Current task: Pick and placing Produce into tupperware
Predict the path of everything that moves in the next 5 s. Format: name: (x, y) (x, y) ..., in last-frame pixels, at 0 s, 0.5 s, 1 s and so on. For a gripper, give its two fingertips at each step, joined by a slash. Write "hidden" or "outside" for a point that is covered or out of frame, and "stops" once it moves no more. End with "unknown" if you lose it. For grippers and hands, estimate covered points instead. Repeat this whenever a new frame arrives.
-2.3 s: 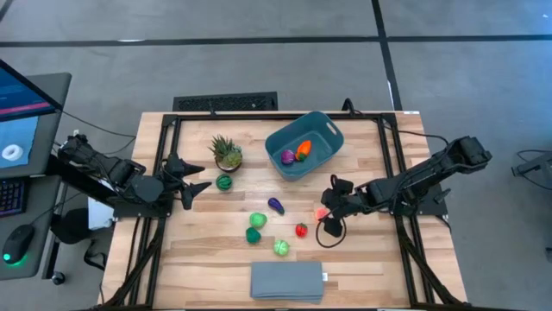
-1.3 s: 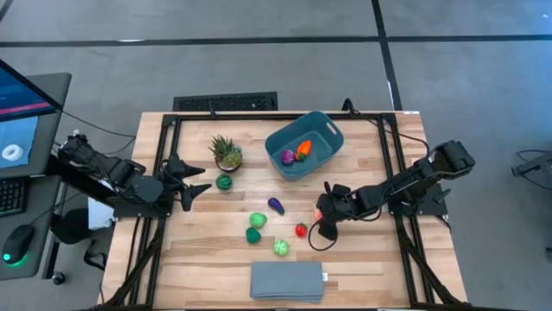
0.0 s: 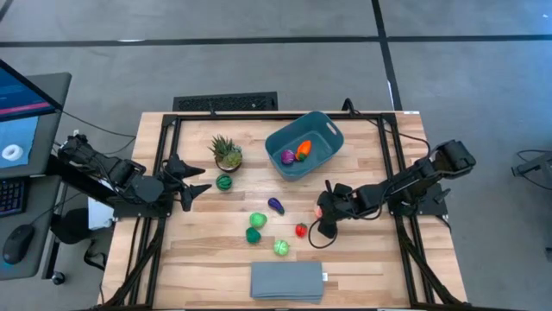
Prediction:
pink toy peach: (323, 212) (323, 201) (324, 191) (322, 170) (316, 153) (306, 147) (298, 146) (296, 143) (295, 145) (297, 156) (292, 168)
robot's right gripper: (318, 220)/(324, 208) (316, 214)/(322, 202) (314, 203)/(320, 191) (311, 172)/(318, 161) (309, 156)/(319, 148) (298, 149)/(309, 144) (285, 147)/(295, 142) (288, 145)/(300, 140) stops

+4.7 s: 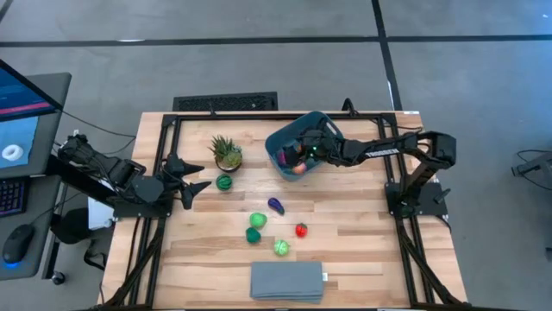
robot's left gripper: (205, 168)/(211, 182) (205, 168)/(211, 182) (205, 168)/(211, 182) (206, 169)/(212, 182) (207, 172)/(212, 185) (209, 174)/(214, 187) (208, 174)/(213, 189) (197, 173)/(198, 189) (193, 170)/(193, 185) stops
robot's right gripper: (282, 148)/(296, 139) (294, 158)/(305, 145) (308, 195)/(315, 179) (315, 221)/(318, 202) (310, 233)/(309, 214) (302, 236)/(308, 219) (292, 231)/(305, 224) (288, 228)/(304, 227) (285, 228)/(301, 230) (295, 233)/(311, 235) (289, 227)/(305, 229)

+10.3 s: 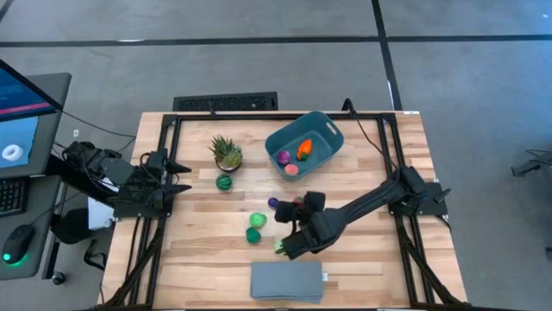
red toy strawberry: (299, 203) (301, 187) (292, 184) (283, 182) (272, 177) (257, 162) (244, 139) (246, 126) (264, 122) (292, 128) (300, 135)
robot's left gripper: (193, 171)/(193, 186) (193, 171)/(193, 186) (193, 170)/(193, 184) (193, 170)/(193, 184) (193, 170)/(193, 184) (193, 172)/(192, 187) (193, 173)/(192, 187) (193, 173)/(192, 186) (192, 167)/(193, 178) (192, 161)/(194, 172) (191, 157)/(193, 166)
robot's right gripper: (292, 203)/(304, 205) (295, 185)/(307, 186) (299, 175)/(312, 176) (286, 176)/(298, 177) (262, 178)/(274, 175) (251, 163)/(263, 160) (238, 142)/(249, 138) (235, 129)/(245, 123) (256, 119)/(265, 112) (290, 134)/(298, 130) (293, 140)/(302, 137)

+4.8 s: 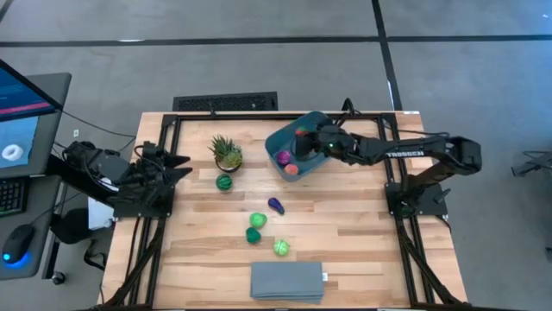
red toy strawberry: (302, 133) (298, 137) (293, 142) (295, 149) hidden hidden hidden (296, 150) stops
robot's right gripper: (296, 135)/(305, 133) (289, 143)/(298, 141) (289, 143)/(298, 141) (288, 143)/(298, 140) (280, 149)/(287, 142) (289, 189)/(296, 179) (282, 213)/(289, 202) (273, 215)/(280, 204) (274, 209)/(281, 198) (274, 210)/(281, 199) (278, 213)/(289, 207)

